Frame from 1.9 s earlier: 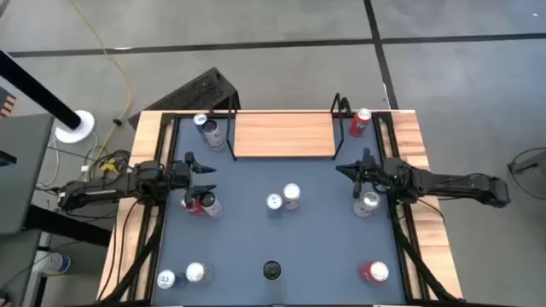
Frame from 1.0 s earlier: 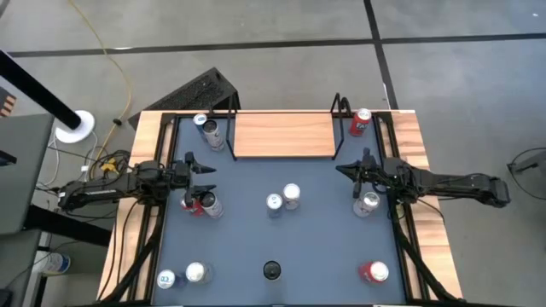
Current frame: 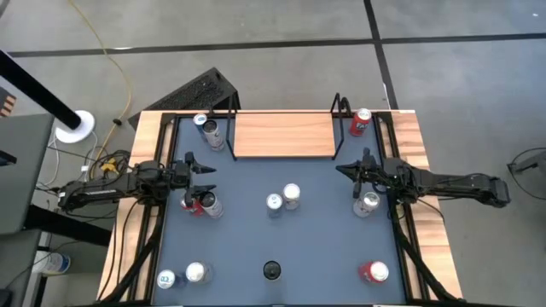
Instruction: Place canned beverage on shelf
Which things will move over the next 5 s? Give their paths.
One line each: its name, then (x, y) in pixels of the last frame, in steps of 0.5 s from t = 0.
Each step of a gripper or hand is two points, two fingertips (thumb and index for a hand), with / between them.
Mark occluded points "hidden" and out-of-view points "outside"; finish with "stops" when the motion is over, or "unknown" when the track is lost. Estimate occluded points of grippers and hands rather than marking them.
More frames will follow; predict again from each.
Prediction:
robot's left gripper: (216, 172)/(216, 186) (216, 172)/(216, 186) (216, 171)/(216, 186) (215, 167)/(216, 180) (209, 155)/(212, 169) (202, 138)/(210, 151) (208, 113)/(218, 125) (208, 114)/(217, 124) (211, 117)/(219, 127) stops
robot's right gripper: (336, 168)/(337, 167) (336, 168)/(337, 167) (336, 168)/(337, 167) (336, 167)/(337, 167) (339, 157)/(339, 156) (342, 149)/(343, 146) (328, 150)/(332, 139) (325, 156)/(329, 142) stops

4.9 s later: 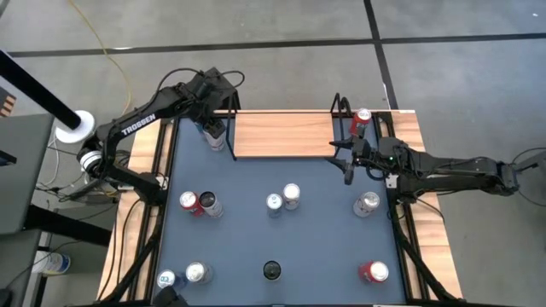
white can with black top: (213, 135) (213, 135) (215, 135) (216, 135) (219, 132) (229, 114) (238, 96) (247, 122) (247, 137) stops
robot's left gripper: (212, 116)/(221, 126) (206, 118)/(217, 129) (208, 123)/(219, 133) (208, 126)/(216, 134) (213, 119)/(220, 128) (211, 91)/(219, 103) (232, 87)/(237, 102) (245, 114)/(245, 127) (248, 126)/(245, 138) (248, 127)/(246, 139) (246, 123)/(245, 139)

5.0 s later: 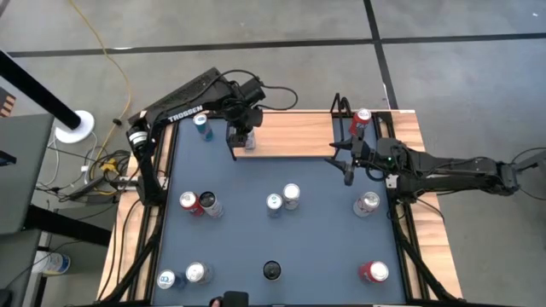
robot's left gripper: (246, 123)/(245, 139) (244, 114)/(244, 131) (235, 94)/(239, 114) (210, 122)/(217, 142) (203, 138)/(210, 156) stops
robot's right gripper: (325, 159)/(329, 144) (325, 159)/(329, 145) (306, 156)/(309, 141) (274, 166)/(272, 151) (255, 155)/(254, 154) (249, 147)/(249, 147) (246, 145)/(246, 145) (244, 140)/(244, 140) (244, 133)/(244, 133) stops

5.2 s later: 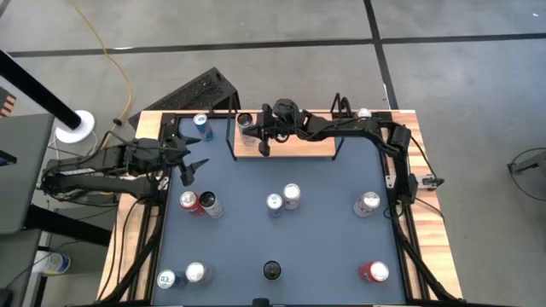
white can with black top: (247, 129) (247, 129) (246, 126) (246, 121) (246, 115) (246, 113) (246, 111) stops
robot's right gripper: (244, 133)/(244, 133) (243, 140)/(243, 140) (243, 137)/(243, 137) (242, 128)/(242, 128) (242, 121)/(242, 121) (242, 116)/(242, 116) (243, 111)/(243, 111) (243, 110)/(243, 110) (238, 127)/(238, 127) (267, 174)/(267, 174) (277, 209)/(276, 208)

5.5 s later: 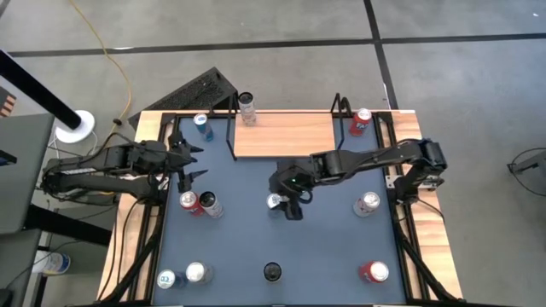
slim silver and blue can: (274, 206) (274, 206) (275, 205) (273, 199) (268, 172) (280, 146) (292, 120) (292, 125) stops
robot's right gripper: (272, 207)/(269, 189) (273, 213)/(271, 191) (273, 215)/(271, 194) (272, 205)/(271, 192) (261, 162)/(263, 152) (280, 117)/(286, 111) (289, 115)/(296, 109) (288, 122)/(297, 114) (285, 119)/(295, 111) (290, 120)/(291, 105) (299, 121)/(297, 106)

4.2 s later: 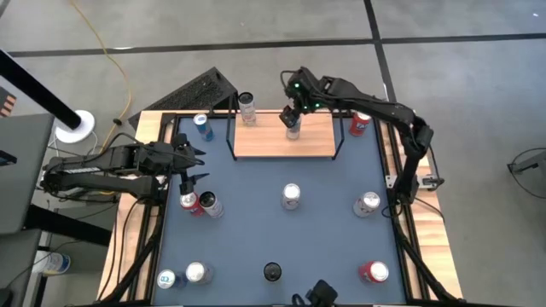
slim silver and blue can: (293, 126) (293, 126) (293, 126) (293, 126) (293, 125) (292, 125) (286, 124) (277, 122) (283, 125) stops
human hand on the right: outside outside (326, 304)/(329, 287) (322, 302)/(324, 283) (318, 300)/(321, 282) (316, 299)/(318, 282) (309, 300)/(311, 284) (300, 303)/(301, 288) (306, 303)/(308, 287) stops
robot's right gripper: (284, 113)/(293, 103) (292, 124)/(292, 108) (298, 119)/(296, 105) (296, 124)/(293, 110) (294, 125)/(290, 112) (292, 127)/(289, 114) (290, 124)/(288, 115) (275, 121)/(274, 111) (281, 124)/(281, 114) (282, 126)/(283, 113) (275, 118)/(275, 104)

